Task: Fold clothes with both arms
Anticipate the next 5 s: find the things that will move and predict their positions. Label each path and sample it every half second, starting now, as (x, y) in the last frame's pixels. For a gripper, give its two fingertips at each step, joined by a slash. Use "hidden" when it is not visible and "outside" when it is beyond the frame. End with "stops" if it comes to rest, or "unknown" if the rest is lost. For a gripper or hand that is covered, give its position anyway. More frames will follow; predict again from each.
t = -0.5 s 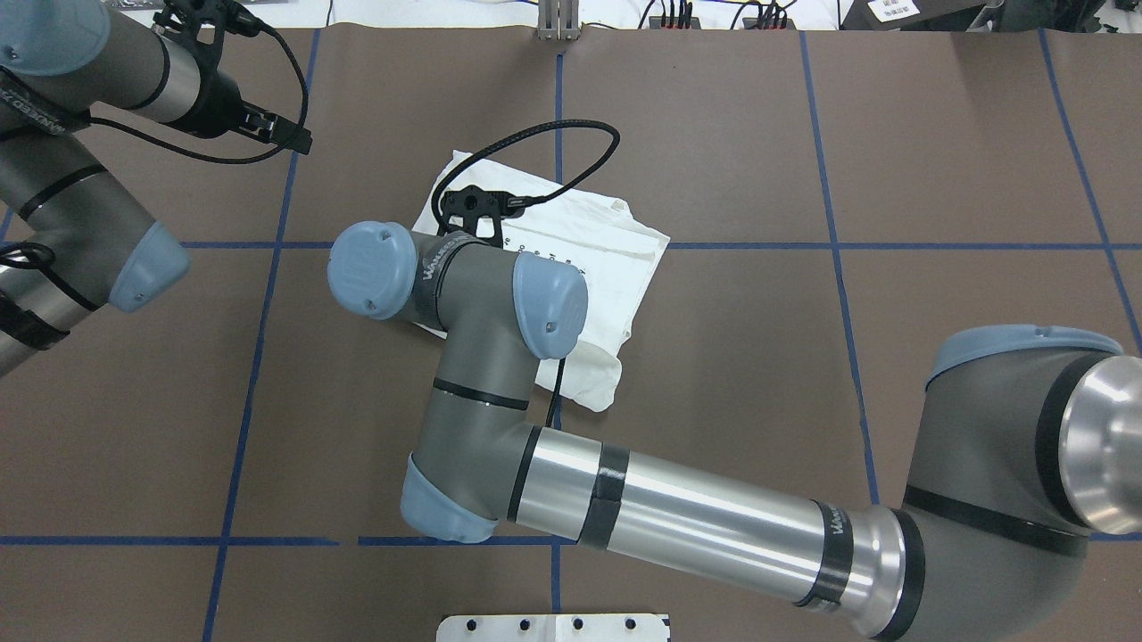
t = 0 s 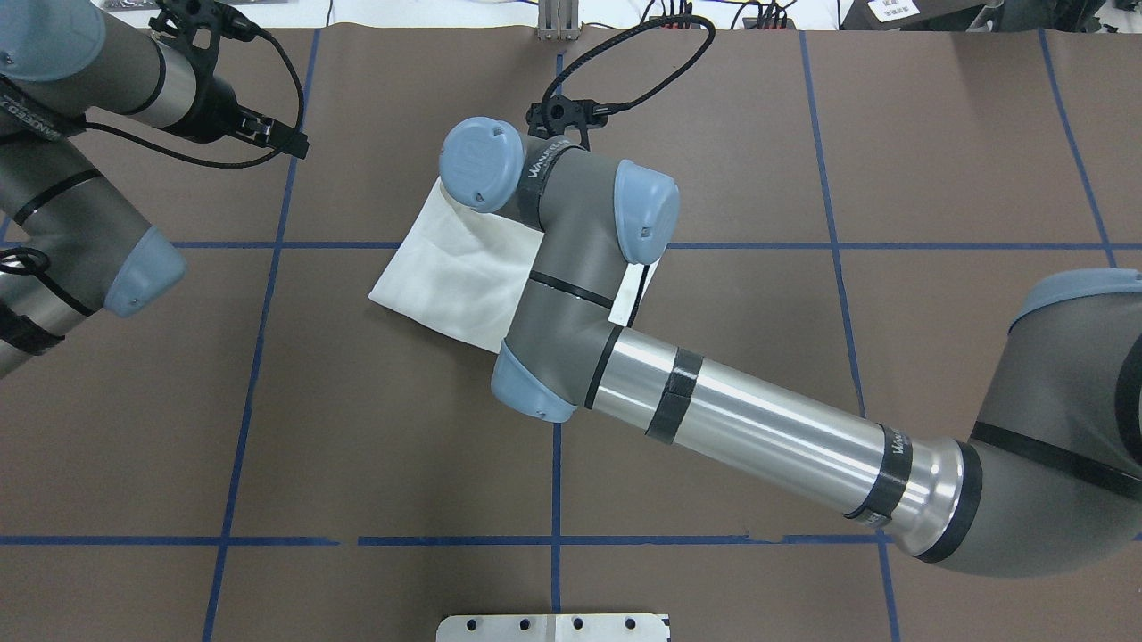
robot's left gripper: (244, 128)/(304, 150) (244, 129)/(305, 151) (237, 140)/(297, 162) (139, 154)/(203, 185) outside/(3, 181) outside outside outside outside outside outside
robot's right gripper: (610, 218)/(612, 218) (626, 215)/(652, 216) (622, 172)/(685, 168) (754, 137)/(824, 120) (990, 158)/(1055, 129) outside outside outside outside outside outside

